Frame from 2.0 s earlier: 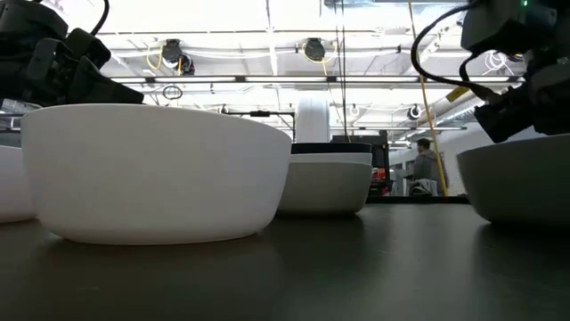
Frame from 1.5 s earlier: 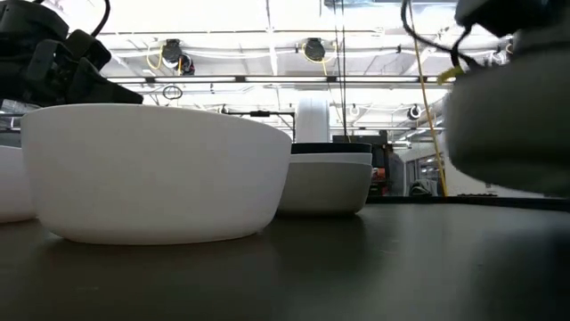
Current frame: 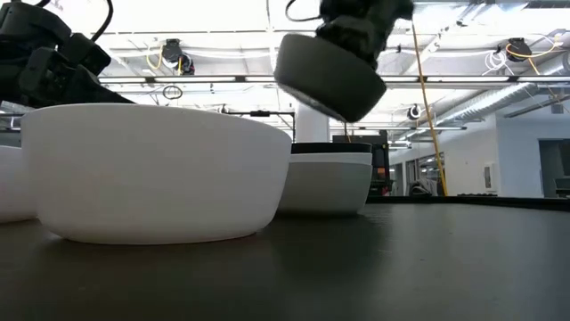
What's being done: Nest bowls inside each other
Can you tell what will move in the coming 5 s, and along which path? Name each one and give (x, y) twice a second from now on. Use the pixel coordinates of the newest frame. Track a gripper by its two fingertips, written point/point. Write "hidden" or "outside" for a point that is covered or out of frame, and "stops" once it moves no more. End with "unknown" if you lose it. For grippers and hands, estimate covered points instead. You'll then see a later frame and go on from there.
gray bowl: (330, 78) (323, 140) (324, 141) (324, 142) (330, 146) (326, 144) (330, 136) (323, 135) stops
beige bowl: (319, 189) (322, 188) (325, 188) (327, 188) (332, 188) (330, 188) (334, 188) (328, 188) stops
white bowl: (319, 180) (322, 171) (324, 172) (327, 174) (331, 171) (329, 170) (333, 170) (328, 169) stops
black bowl: (319, 169) (322, 167) (324, 165) (326, 163) (330, 158) (328, 157) (331, 155) (326, 155) stops
right gripper: (330, 87)/(328, 92) (336, 138)/(331, 142) (335, 140)/(331, 144) (334, 142)/(330, 146) (333, 150)/(329, 153) (330, 148)/(325, 152) (331, 144)/(327, 147) (327, 143)/(323, 146) (326, 141)/(322, 145) (331, 135)/(326, 140) (338, 129)/(331, 135)

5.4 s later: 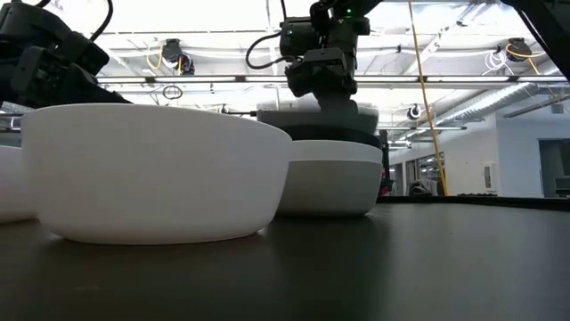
gray bowl: (318, 134) (320, 117) (323, 139) stops
left gripper: (136, 107)/(134, 115) (136, 107)/(134, 115) (136, 107)/(134, 115) (136, 107)/(134, 115) (136, 101)/(137, 111) (136, 100)/(137, 110) (137, 98)/(140, 109) (139, 95)/(147, 107) (141, 92)/(154, 105) (136, 75)/(155, 91) (124, 69)/(148, 85)
right gripper: (344, 125)/(335, 130) (338, 123)/(333, 127) (335, 138)/(331, 141) (338, 138)/(330, 144) (308, 104)/(325, 97) (343, 99)/(377, 103) (380, 102)/(422, 118) (394, 102)/(436, 124) (408, 102)/(449, 129) (413, 104)/(451, 133) (416, 108)/(452, 137)

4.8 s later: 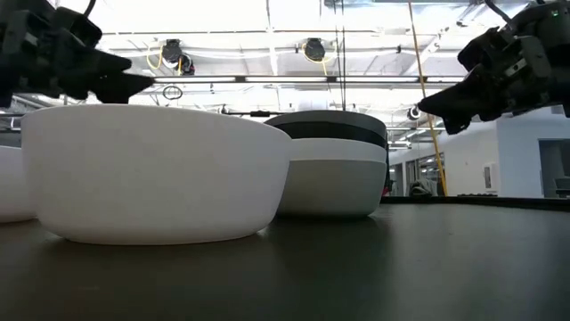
white bowl: (0, 184) (0, 184) (0, 184) (0, 184) (0, 184) (0, 184) (17, 158) (46, 122) (109, 53) (129, 19) (143, 3)
left gripper: (132, 63)/(155, 81) (112, 78)/(137, 91) (93, 92)/(119, 101) (73, 107)/(101, 111) (20, 148)/(46, 141) (13, 174)/(31, 171) (33, 144)/(46, 144) (57, 107)/(66, 111) (93, 48)/(102, 55) (115, 22)/(120, 29) (134, 10)/(139, 16)
right gripper: (415, 105)/(451, 135) (418, 113)/(453, 140) (421, 120)/(455, 145) (424, 128)/(458, 150) (424, 128)/(458, 150) (424, 128)/(458, 150) (424, 128)/(458, 150) (424, 130)/(458, 150) (425, 131)/(459, 152) (425, 131)/(460, 153) (422, 124)/(457, 148)

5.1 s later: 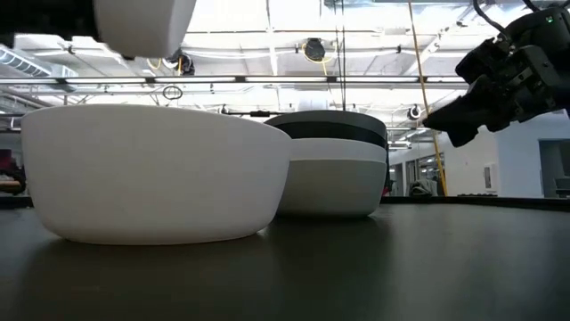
gray bowl: (324, 144) (324, 144) (324, 144) (324, 144) (320, 142) (313, 136) (299, 134) (294, 131) (298, 128) stops
white bowl: (145, 0) (203, 27) (262, 55) (309, 83) (312, 83) (311, 112) (300, 130) (294, 127) (298, 123) stops
white bowl: (156, 174) (156, 174) (156, 174) (156, 174) (156, 174) (156, 174) (156, 174) (140, 172) (130, 170) stops
beige bowl: (327, 188) (327, 188) (327, 188) (327, 188) (324, 188) (318, 188) (304, 187) stops
white bowl: (326, 169) (326, 169) (326, 169) (326, 169) (323, 168) (317, 166) (303, 165) (295, 163) (298, 162) stops
black bowl: (325, 154) (325, 154) (325, 154) (325, 154) (322, 153) (315, 150) (301, 147) (295, 145) (298, 143) stops
left gripper: (138, 7)/(142, 13) (195, 34)/(200, 39) (253, 61)/(257, 65) (299, 89)/(303, 93) (300, 90)/(304, 94) (301, 114)/(305, 119) (288, 123)/(293, 130) (283, 119)/(288, 127) (283, 105)/(289, 115) (281, 87)/(288, 103) outside
right gripper: (421, 123)/(456, 147) (422, 126)/(457, 148) (423, 128)/(458, 150) (424, 131)/(459, 151) stops

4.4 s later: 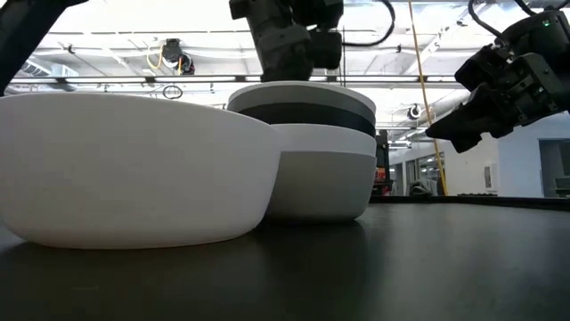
left gripper: (281, 87)/(288, 103) outside outside (175, 31)/(128, 60) (158, 55)/(121, 82) (149, 75)/(125, 95) (141, 95)/(129, 107) (131, 77)/(122, 103) (102, 26)/(102, 92) (107, 36)/(99, 96) (97, 83)/(99, 120)

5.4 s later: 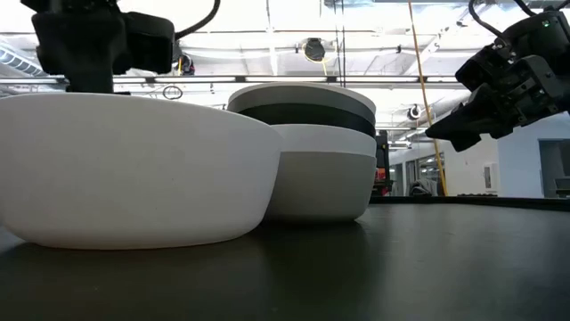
white bowl: (302, 122) (302, 122) (302, 122) (302, 122) (302, 122) (302, 122) (302, 121) (305, 119) (308, 106) (306, 113) (306, 113)
white bowl: (132, 170) (132, 170) (71, 145) (111, 65) (154, 5) (213, 33) (272, 60) (307, 91) (309, 91) (307, 96) (307, 97)
left gripper: (89, 120)/(100, 138) (105, 160)/(112, 164) (107, 141)/(114, 146) (139, 68)/(146, 74) (174, 15)/(180, 22) (221, 43)/(226, 49) (268, 71)/(272, 76) (297, 101)/(301, 106) (300, 104)/(304, 110) (280, 71)/(289, 89) (280, 70)/(289, 88)

